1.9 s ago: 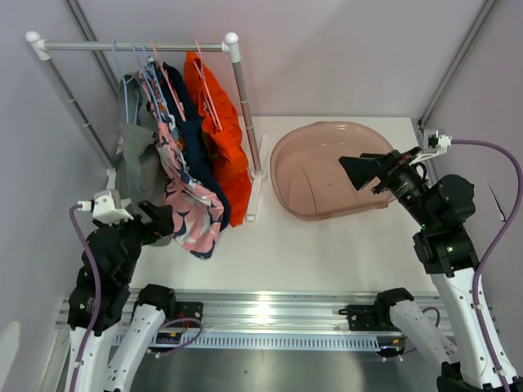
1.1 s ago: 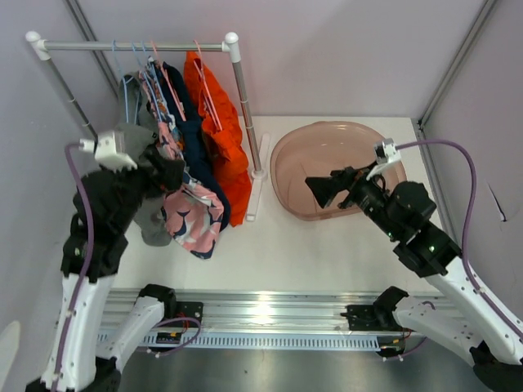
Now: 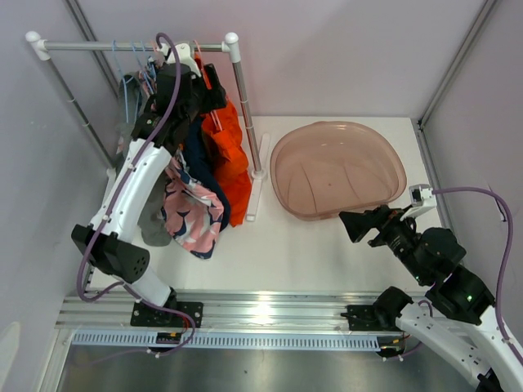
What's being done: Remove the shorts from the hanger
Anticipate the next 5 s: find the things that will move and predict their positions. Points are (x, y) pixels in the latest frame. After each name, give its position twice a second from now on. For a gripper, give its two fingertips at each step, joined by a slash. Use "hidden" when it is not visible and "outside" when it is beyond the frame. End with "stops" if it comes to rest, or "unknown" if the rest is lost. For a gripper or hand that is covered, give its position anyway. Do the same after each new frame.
orange shorts: (222, 140) (224, 139) (218, 131) (217, 137) (216, 140) (215, 144) (221, 185) (222, 208) (284, 153) (333, 144) (332, 173)
pink hanger: (207, 90) (205, 85) (194, 70) (193, 86) (191, 99) (187, 106) (189, 125) (178, 157) (173, 169) (172, 170) (175, 161)
robot's left gripper: (199, 97)/(224, 92) (211, 96)/(211, 96) (198, 80)/(198, 80) (198, 105)/(198, 105) (197, 106)/(197, 106) (193, 113)/(193, 113) (190, 111)/(190, 111) (183, 150)/(183, 150) (174, 156)/(174, 156) (170, 156)/(170, 156) (175, 156)/(175, 156)
robot's right gripper: (341, 212)/(365, 210) (340, 213)/(364, 212) (324, 214)/(346, 210) (227, 211)/(253, 196) (203, 201)/(231, 188) (210, 202)/(210, 202) (218, 251)/(218, 251) (224, 157)/(224, 157) (325, 56)/(325, 56) (361, 45)/(361, 45) (340, 127)/(359, 129)

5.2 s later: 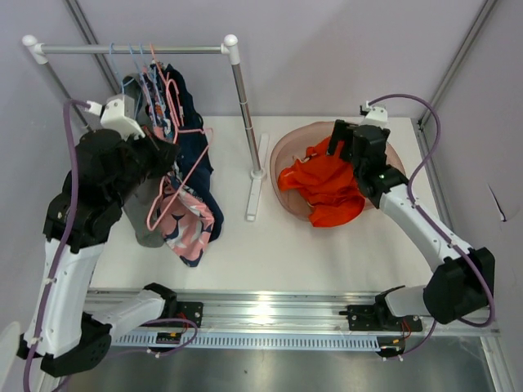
navy shorts: (191, 154) (191, 154) (191, 154) (191, 154) (191, 154) (191, 154) (190, 152) (188, 147) (184, 138) (185, 141) (183, 143)
pink patterned shorts: (175, 185) (175, 185) (175, 185) (175, 185) (175, 185) (175, 185) (175, 185) (174, 185) (169, 185) (166, 185) (160, 187)
pink hanger: (177, 158) (194, 116) (206, 110) (218, 91) (208, 109) (217, 96) (216, 100) (216, 100) (218, 102) (220, 103) (222, 100)
pink hanger: (168, 88) (168, 88) (168, 88) (168, 88) (168, 88) hidden hidden (166, 75) (161, 71) (162, 84) (152, 96)
robot's left gripper: (178, 147)/(178, 147) (195, 98)/(195, 98) (214, 99)/(214, 99) (170, 100)/(203, 92) (150, 87)/(184, 78) (161, 108)/(190, 101) (173, 107)/(193, 101) (178, 103)/(178, 103) (166, 86)/(166, 86) (169, 105)/(169, 105) (157, 110)/(157, 110)
robot's right gripper: (334, 139)/(363, 145) (325, 186)/(355, 190) (317, 212)/(348, 214) (314, 216)/(346, 217) (317, 220)/(349, 221) (326, 221)/(358, 223) (327, 221)/(359, 224) (328, 223)/(360, 225) (256, 209)/(288, 196) (156, 207)/(190, 188) (171, 195)/(172, 195)

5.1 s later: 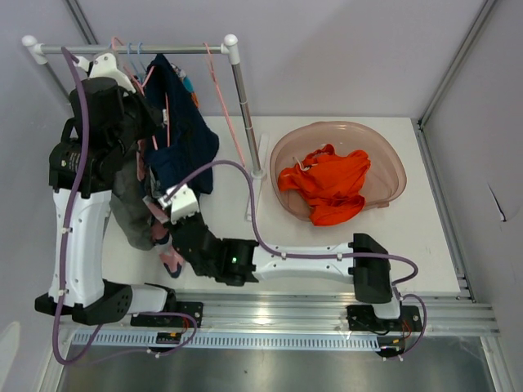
navy shorts: (182, 143) (187, 167) (196, 190) (232, 194) (300, 163) (350, 145) (334, 175) (332, 180) stops
pink hanger: (222, 100) (219, 101) (217, 102) (219, 99) (219, 101) (218, 103) (219, 100) (211, 105) (217, 101) (220, 100) (224, 100)
pink hanger: (150, 98) (152, 121) (153, 146) (155, 165) (156, 164) (158, 161) (161, 149) (171, 118) (196, 94) (227, 100) (231, 100)
robot's left gripper: (157, 112)/(157, 112) (161, 114)/(161, 114) (157, 145)/(157, 145) (159, 154)/(159, 154) (159, 156)/(159, 156) (161, 162)/(161, 162) (164, 153)/(164, 153) (170, 115)/(170, 115) (199, 92)/(199, 92) (200, 106)/(226, 103) (169, 96)/(204, 91)
robot's right gripper: (175, 207)/(175, 207) (198, 256)/(199, 256) (186, 184)/(187, 183) (209, 206)/(209, 206) (274, 130)/(275, 130) (351, 38)/(351, 38) (329, 131)/(352, 135) (334, 180)/(363, 189) (342, 194)/(370, 205) (345, 199)/(373, 209) (346, 204)/(374, 214)

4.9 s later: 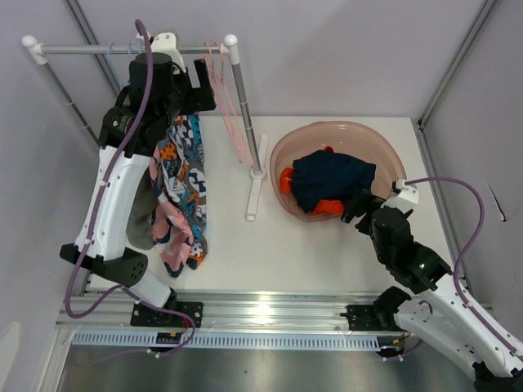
teal and orange patterned shorts: (181, 163) (181, 163) (181, 163) (181, 163) (181, 162) (181, 161) (181, 160) (180, 161) (178, 165) (179, 171) (192, 194)
pink patterned shorts: (164, 186) (164, 186) (164, 186) (164, 186) (163, 186) (160, 186) (158, 186) (154, 186) (147, 185) (147, 184) (153, 179)
pink hanger: (224, 100) (226, 101) (222, 100) (219, 100) (212, 103) (213, 103) (213, 102) (213, 102) (216, 101) (220, 101) (223, 102)
pink hanger: (231, 100) (231, 100) (229, 100) (224, 100) (221, 100) (221, 100) (220, 101) (219, 101) (226, 100) stops
blue hanger: (154, 91) (154, 91) (154, 91) hidden (154, 92) (155, 95) (156, 97) (156, 104) (152, 121) (152, 130) (156, 153)
robot's left gripper: (177, 96)/(212, 92) (136, 106)/(171, 98) (148, 111)/(175, 105) (152, 103)/(173, 98) (159, 102)/(164, 100) (162, 101)/(162, 101) (155, 90)/(155, 90) (162, 113)/(162, 113) (153, 123)/(153, 123) (153, 125)/(153, 125) (163, 135)/(163, 135)
robot's right gripper: (347, 202)/(375, 212) (346, 208)/(374, 217) (348, 210)/(376, 220) (350, 211)/(379, 220) (349, 210)/(378, 219) (349, 210)/(378, 219) (312, 171)/(343, 168) (166, 226)/(195, 198) (149, 230)/(178, 205) (178, 241)/(178, 241) (194, 264)/(194, 264)

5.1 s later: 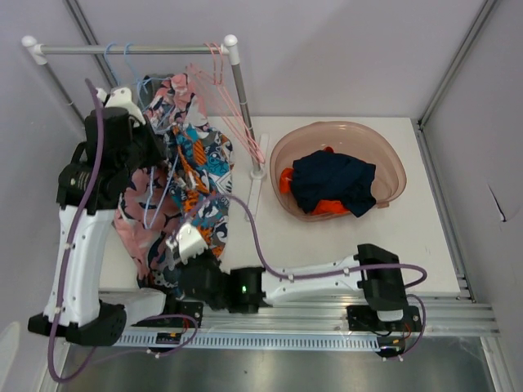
teal and orange patterned shorts: (195, 200) (195, 200) (202, 206) (243, 192) (314, 165) (330, 141) (343, 124) (326, 166) (331, 172) stops
pink patterned shorts: (155, 178) (161, 168) (162, 166) stops
blue hanger: (157, 159) (154, 182) (161, 190) (158, 193) (152, 196) (153, 196) (154, 192) (154, 177) (156, 150) (160, 141) (164, 178)
robot's left gripper: (163, 145)/(163, 145) (157, 175)/(157, 175) (176, 177)/(176, 177) (155, 182)/(155, 182) (152, 185)/(152, 185) (158, 186)/(158, 186) (160, 181)/(160, 181) (159, 164)/(159, 164) (157, 125)/(157, 125) (173, 126)/(173, 126) (179, 177)/(179, 177)
robot's right gripper: (190, 245)/(190, 245) (206, 182)/(206, 182) (237, 212)/(237, 212) (246, 190)/(246, 190) (335, 50)/(335, 50) (373, 11)/(373, 11) (380, 13)/(380, 13) (344, 159)/(344, 159) (327, 179)/(352, 188) (326, 201)/(353, 207) (330, 209)/(358, 215)

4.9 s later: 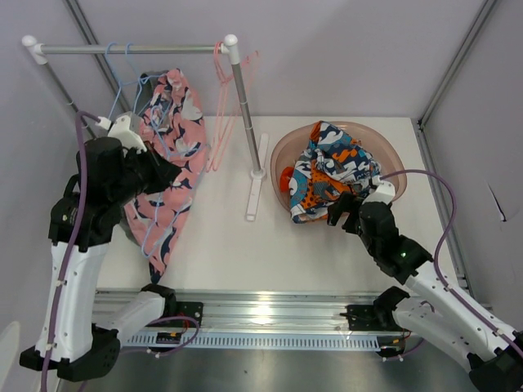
pink patterned shorts: (165, 166) (165, 166) (167, 165) (170, 161) (170, 160) (170, 160) (170, 160) (170, 160) (174, 159) (162, 152) (164, 151)
blue hanger: (168, 178) (156, 178) (175, 109) (194, 98) (196, 103) (196, 103) (200, 100) (202, 101) (200, 101) (196, 103) (195, 104)
blue hanger: (142, 91) (142, 91) hidden (145, 85) (145, 87) hidden (145, 87) (145, 87) (145, 87) (132, 79) (135, 85)
robot's left gripper: (179, 169)/(179, 169) (166, 167)/(166, 167) (185, 96)/(185, 96) (204, 86)/(204, 86) (194, 105)/(210, 103) (149, 96)/(178, 91) (125, 102)/(149, 94) (136, 109)/(155, 102) (149, 103)/(149, 103) (139, 86)/(139, 86) (143, 95)/(143, 95)
robot's right gripper: (330, 207)/(357, 213) (330, 215)/(358, 220) (335, 216)/(364, 222) (334, 216)/(362, 220) (333, 215)/(362, 220) (334, 217)/(362, 221) (332, 220)/(360, 224) (331, 221)/(359, 225) (329, 221)/(358, 224) (323, 197)/(353, 198) (208, 190)/(236, 167)

